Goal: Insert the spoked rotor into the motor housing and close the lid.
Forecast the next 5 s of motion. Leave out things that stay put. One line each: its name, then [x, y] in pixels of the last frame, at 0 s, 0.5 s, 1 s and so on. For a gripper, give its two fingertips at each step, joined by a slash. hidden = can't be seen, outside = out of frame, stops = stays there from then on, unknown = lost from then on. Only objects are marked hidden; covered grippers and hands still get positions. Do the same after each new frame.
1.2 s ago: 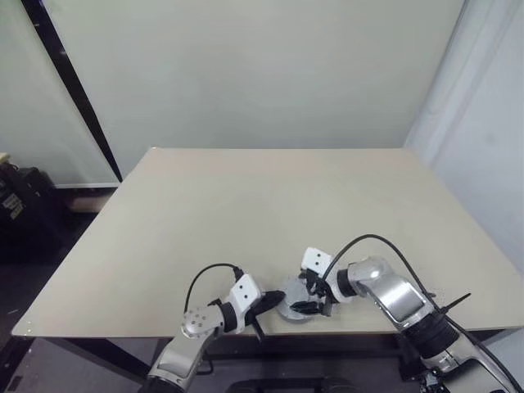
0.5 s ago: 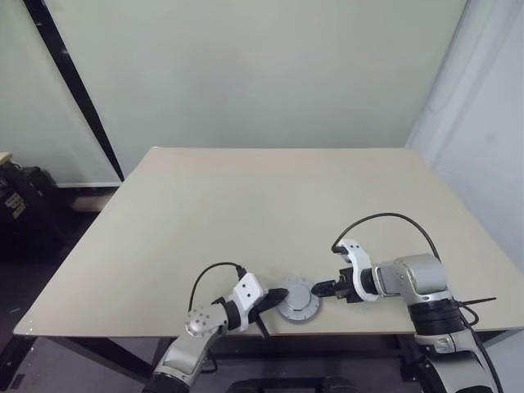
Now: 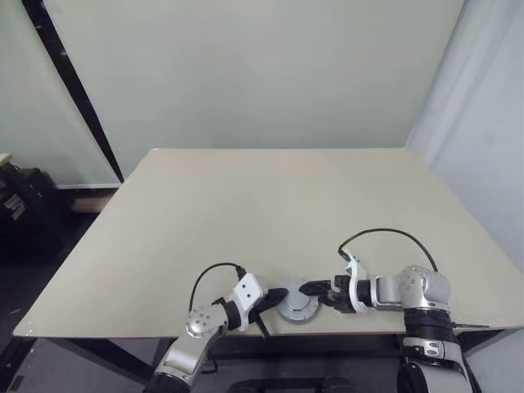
grey round motor housing with lid: [298, 300] [292, 301] [288, 301] [284, 301] [278, 297] [268, 287] [265, 283] [267, 279] [269, 276] [266, 269] [257, 256]
left gripper: [288, 291]/[280, 291] [287, 290]/[278, 289] [278, 295]/[265, 285] [262, 307]/[243, 292] [252, 299]/[239, 299] [254, 282]/[250, 291] [256, 273]/[252, 284] [255, 270]/[251, 281] [254, 267]/[250, 277] [249, 260]/[247, 270] [238, 247]/[238, 257]
right gripper: [298, 289]/[307, 294] [297, 291]/[305, 296] [297, 290]/[304, 296] [296, 290]/[303, 296] [290, 288]/[296, 295] [282, 282]/[287, 289] [279, 279]/[284, 287] [278, 277]/[284, 285] [277, 275]/[284, 284] [276, 270]/[285, 281] [277, 269]/[283, 273]

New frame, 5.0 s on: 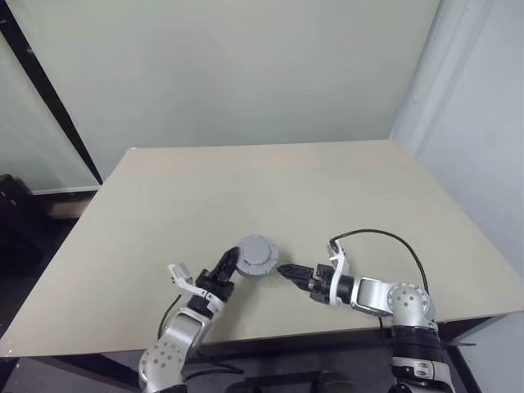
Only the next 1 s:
grey round motor housing with lid: [257, 256] [209, 251] [201, 255]
left gripper: [238, 247]/[238, 257] [192, 242]/[196, 252] [186, 245]/[189, 253]
right gripper: [277, 269]/[283, 273] [274, 275]/[295, 257] [269, 283]/[287, 257]

